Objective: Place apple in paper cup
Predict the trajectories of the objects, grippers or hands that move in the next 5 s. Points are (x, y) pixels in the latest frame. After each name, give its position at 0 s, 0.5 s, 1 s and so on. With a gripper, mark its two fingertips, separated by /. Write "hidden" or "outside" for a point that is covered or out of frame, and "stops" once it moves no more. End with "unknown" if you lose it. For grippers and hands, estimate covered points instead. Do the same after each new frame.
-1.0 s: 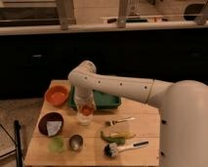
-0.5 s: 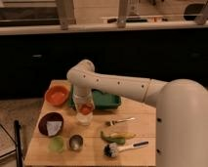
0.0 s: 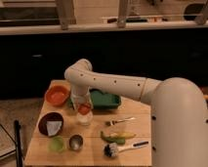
red apple: (84, 109) (83, 110) (83, 111) (80, 112) (85, 114) stops
robot's right gripper: (80, 112)/(79, 112) (80, 112)/(78, 113) (85, 112)/(71, 116) (89, 111)/(66, 117) (90, 111)/(66, 117) (90, 111)/(67, 117) stops

